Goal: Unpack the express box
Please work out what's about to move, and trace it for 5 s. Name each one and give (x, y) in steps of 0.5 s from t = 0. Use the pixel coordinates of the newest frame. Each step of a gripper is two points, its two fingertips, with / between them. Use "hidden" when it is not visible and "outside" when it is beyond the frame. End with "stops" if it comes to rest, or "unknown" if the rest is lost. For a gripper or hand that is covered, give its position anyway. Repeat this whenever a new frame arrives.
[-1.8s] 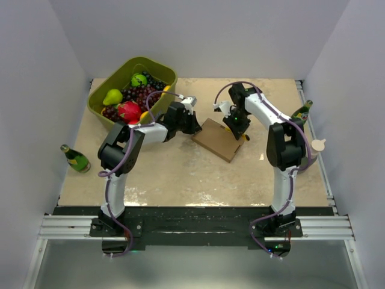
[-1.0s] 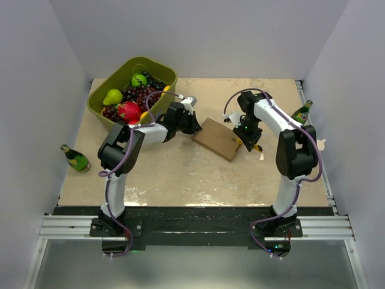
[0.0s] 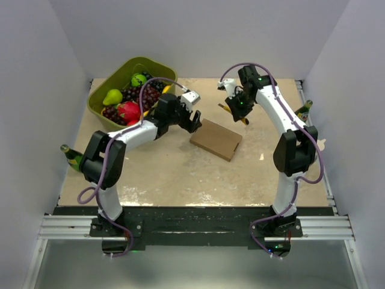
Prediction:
yellow utility knife: (234, 114) (230, 118) (227, 120) (226, 125) (224, 127) (223, 131) (223, 133) stops
robot's left gripper: (190, 114)/(201, 124) (197, 105)/(207, 121) (202, 114)/(208, 130) (204, 116)/(207, 130) (210, 121)/(212, 131) (197, 123)/(202, 133) (199, 120)/(204, 130) (205, 128)/(208, 135) (209, 130)/(210, 135) stops
robot's right gripper: (236, 120)/(237, 118) (230, 119)/(232, 118) (227, 125)/(228, 123) (228, 132)/(229, 130) (226, 131)/(227, 129) (226, 136)/(227, 134) (224, 139)/(224, 137) (224, 139)/(224, 137) (222, 140)/(222, 138) stops

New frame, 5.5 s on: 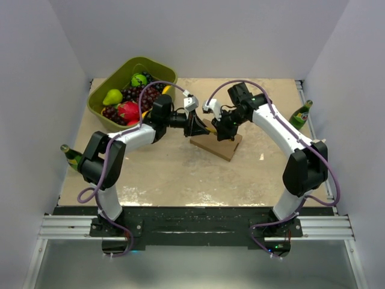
yellow utility knife: (219, 133) (213, 126) (210, 128) (207, 130) (206, 132) (202, 135) (203, 134) (204, 129) (208, 123) (211, 126) (215, 123)
robot's left gripper: (210, 131)/(210, 132) (207, 127)/(207, 128) (201, 129)/(201, 130) (197, 129)/(197, 130) (196, 132)/(196, 133) (194, 130)/(194, 131) (195, 130)/(195, 131) (196, 126)/(196, 127) (196, 120)/(197, 128) (194, 107)/(197, 117) (207, 116)/(208, 123)
robot's right gripper: (218, 139)/(219, 137) (218, 130)/(222, 124) (216, 127)/(220, 122) (214, 126)/(217, 121) (210, 131)/(213, 125) (207, 132)/(208, 132) (210, 133)/(212, 127) (209, 137)/(209, 134) (215, 130)/(215, 129) (221, 129)/(222, 128) (221, 127)/(221, 126)

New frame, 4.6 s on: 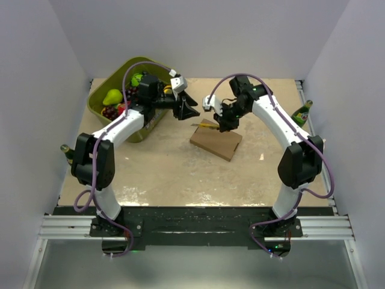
yellow utility knife: (212, 126) (215, 124) (215, 126) (211, 124) (210, 115) (210, 116) (209, 113) (210, 111) (215, 108) (229, 111) (226, 113)
robot's left gripper: (198, 105)/(200, 114) (208, 118)/(208, 123) (210, 127)/(210, 127) (204, 124)/(204, 125) (202, 118)/(202, 119) (202, 119)/(202, 120) (201, 117)/(201, 117) (201, 115)/(201, 116) (189, 109)/(197, 115) (193, 116)/(206, 123) (189, 123)/(203, 128)
robot's right gripper: (221, 130)/(221, 129) (221, 127)/(222, 126) (222, 130)/(222, 129) (227, 120)/(230, 114) (217, 119)/(218, 113) (206, 121)/(206, 116) (205, 120)/(206, 117) (204, 116)/(204, 115) (218, 103)/(218, 102) (229, 116)/(230, 114) (225, 117)/(226, 116)

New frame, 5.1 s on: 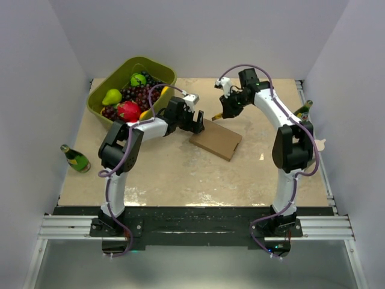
yellow utility knife: (225, 114) (222, 113) (221, 114) (222, 114) (223, 113) (223, 113) (223, 114) (223, 115) (224, 117) (226, 119) (228, 123)
robot's right gripper: (223, 117)/(225, 115) (220, 115)/(221, 114) (220, 117)/(221, 116) (220, 119)/(221, 117) (220, 116)/(222, 114) (221, 116)/(222, 115) (221, 117)/(222, 115) (221, 119)/(222, 117) (222, 120)/(223, 119) (225, 122)/(226, 120) (229, 126)/(231, 125)

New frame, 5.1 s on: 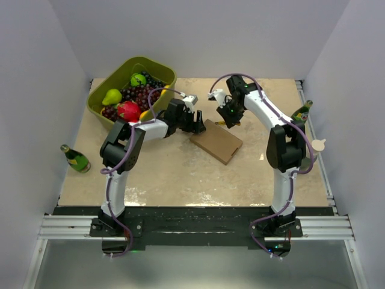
brown cardboard box: (216, 141) (215, 143) (213, 144) (211, 146) (208, 148) (203, 150) (203, 143) (205, 141) (206, 140) (205, 139) (198, 138)
yellow utility knife: (228, 123) (235, 132) (239, 140) (242, 148) (242, 153) (235, 144) (232, 137) (237, 137) (244, 137) (253, 144) (251, 140)
robot's left gripper: (193, 126)/(204, 129) (200, 127)/(202, 128) (199, 127)/(201, 127) (199, 126)/(200, 127) (196, 127)/(198, 127) (198, 125)/(201, 132) (204, 152)/(202, 161) (211, 149)/(211, 155) (213, 149)/(213, 154) (213, 149)/(213, 154) (204, 146)/(205, 151)
robot's right gripper: (230, 127)/(231, 126) (237, 139)/(239, 138) (243, 149)/(245, 148) (245, 153)/(247, 151) (244, 159)/(246, 158) (241, 153)/(242, 152) (234, 143)/(235, 141) (240, 143)/(242, 141) (246, 146)/(248, 144) (253, 153)/(255, 151) (254, 128)/(256, 127)

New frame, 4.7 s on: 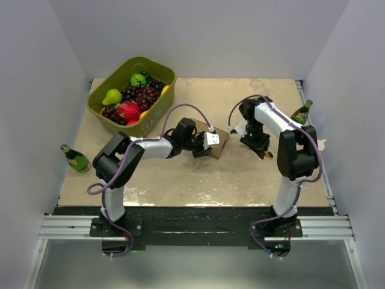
brown cardboard box: (204, 138) (195, 138) (192, 138) (190, 139) (195, 140) (197, 140) (197, 140) (198, 140) (199, 140) (200, 139) (205, 139)
yellow utility knife: (260, 148) (246, 136) (247, 128) (251, 125) (251, 125) (251, 125) (251, 125) (251, 125) hidden (251, 125) (251, 125)
robot's left gripper: (211, 148)/(211, 153) (203, 137)/(205, 143) (194, 143)/(198, 149) (177, 145)/(184, 151) (182, 131)/(189, 138) (184, 131)/(191, 137) (196, 142)/(196, 143) stops
robot's right gripper: (263, 158)/(264, 156) (245, 128)/(248, 125) (227, 121)/(239, 110) (201, 128)/(209, 122) (210, 157)/(217, 152) (213, 136)/(225, 132) (210, 134)/(221, 131) (212, 135)/(224, 132) (212, 134)/(223, 130) (215, 134)/(216, 134) (218, 136)/(218, 136)

